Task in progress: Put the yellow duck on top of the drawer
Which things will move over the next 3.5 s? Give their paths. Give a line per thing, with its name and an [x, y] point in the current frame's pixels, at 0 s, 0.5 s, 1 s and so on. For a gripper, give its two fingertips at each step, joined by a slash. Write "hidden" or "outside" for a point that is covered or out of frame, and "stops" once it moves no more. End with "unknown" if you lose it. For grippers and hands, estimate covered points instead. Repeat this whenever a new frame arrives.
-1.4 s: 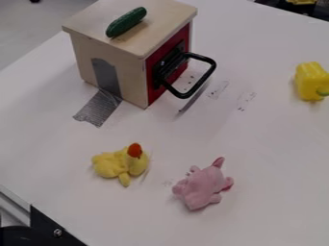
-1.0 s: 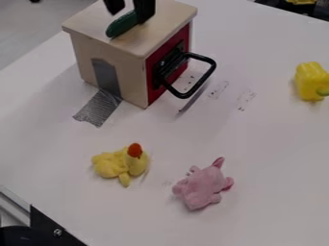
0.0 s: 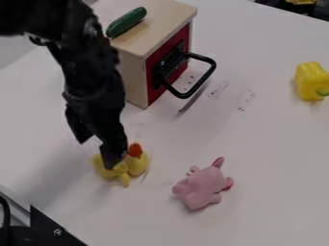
yellow plush duck: [122, 164] [122, 164] [116, 157] [101, 62] [107, 0] [108, 7] stops
black robot gripper: [84, 142]/[111, 168] [99, 155]/[117, 175] [102, 157]/[112, 172] [88, 63]/[97, 77] [98, 0]/[106, 5] [94, 8]/[106, 17] [93, 12]/[112, 20] outside

